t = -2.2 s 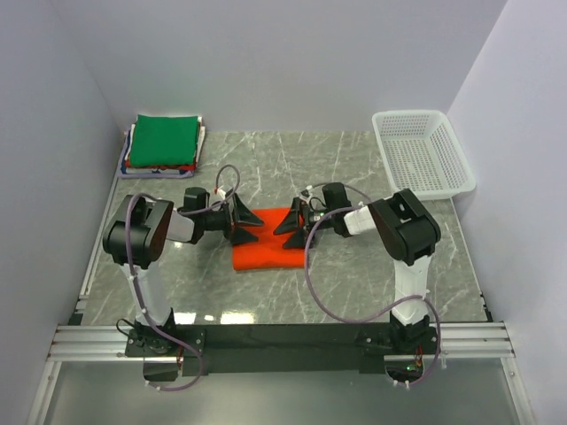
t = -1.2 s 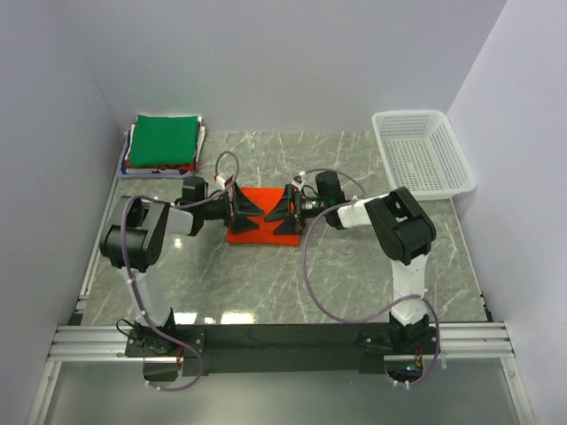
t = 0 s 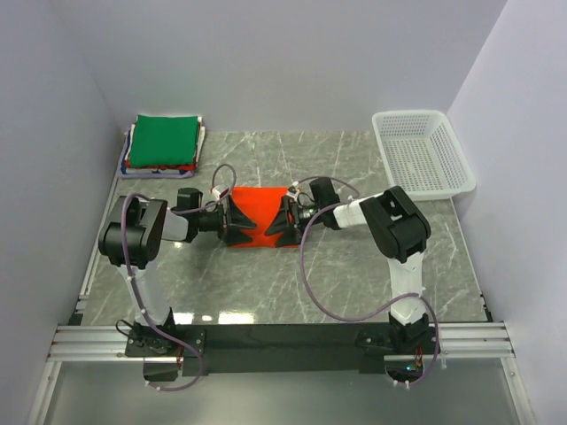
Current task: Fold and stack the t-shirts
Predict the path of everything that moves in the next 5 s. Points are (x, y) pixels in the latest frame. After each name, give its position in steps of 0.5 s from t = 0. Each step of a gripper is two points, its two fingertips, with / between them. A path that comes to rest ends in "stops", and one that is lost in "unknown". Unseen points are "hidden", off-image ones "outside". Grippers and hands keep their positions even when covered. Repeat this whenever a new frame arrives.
folded orange t-shirt: (263, 217) (271, 216) (271, 216) (271, 215) (271, 215) (271, 215) (267, 216) (263, 217) (261, 217) (249, 196) (224, 158)
robot's left gripper: (251, 240)/(256, 226) (217, 212)/(225, 205) (150, 174)/(171, 170) (158, 201)/(177, 193) (173, 226)/(191, 215) (189, 232)/(204, 220) (222, 227)/(234, 212) (236, 219)/(245, 205) (246, 211)/(247, 209) (235, 186)/(236, 186) (210, 140)/(211, 139)
robot's right gripper: (266, 234)/(276, 244) (281, 229)/(292, 235) (241, 239)/(247, 228) (248, 253)/(251, 243) (250, 247)/(250, 246) (248, 242)/(248, 242) (241, 232)/(241, 232) (236, 227)/(236, 227) (236, 228)/(236, 228) (243, 226)/(254, 213) (266, 222)/(278, 210)

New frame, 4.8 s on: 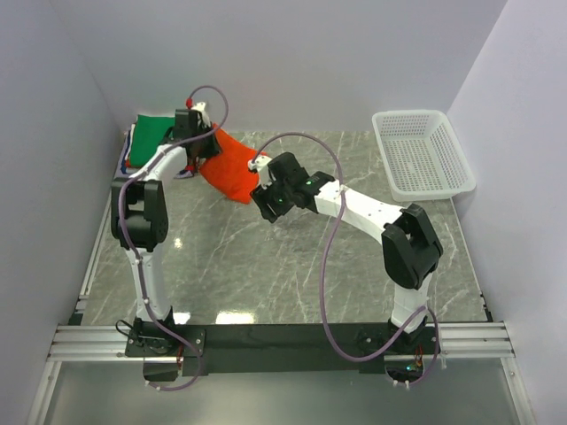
folded orange t-shirt: (231, 165) (208, 144) (201, 139) (199, 132) (196, 125) (187, 122) (172, 132) (165, 138) (161, 137) stops
robot's left gripper: (220, 151)/(221, 151) (199, 126)/(200, 126) (194, 121)/(196, 121) (196, 109)/(197, 109) (195, 107)/(197, 107) (184, 103)/(185, 104) (155, 115)/(156, 115) (151, 123)/(152, 124) (135, 121)/(145, 123) (101, 127)/(116, 128) (121, 137)/(131, 135)
robot's right gripper: (263, 217)/(275, 205) (268, 224)/(280, 212) (268, 224)/(280, 212) (268, 224)/(280, 213) (268, 224)/(279, 213) (268, 224)/(279, 213) (268, 225)/(279, 214) (268, 228)/(279, 218) (268, 229)/(279, 219) (269, 229)/(280, 218) (273, 222)/(285, 212)

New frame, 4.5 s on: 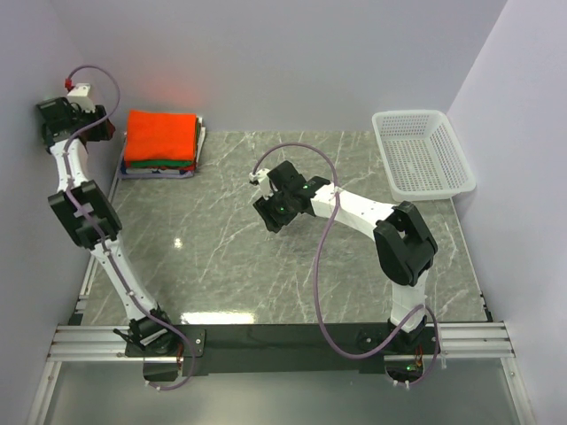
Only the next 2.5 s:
robot's left gripper: (101, 127)/(116, 128) (121, 137)/(131, 136) (120, 150)/(129, 148) (121, 105)/(127, 104) (133, 124)/(139, 122) (117, 122)/(139, 115)
robot's right gripper: (269, 229)/(280, 218) (273, 222)/(285, 212) (276, 222)/(288, 212) (276, 222)/(288, 213) (279, 226)/(291, 216) (282, 225)/(295, 214)

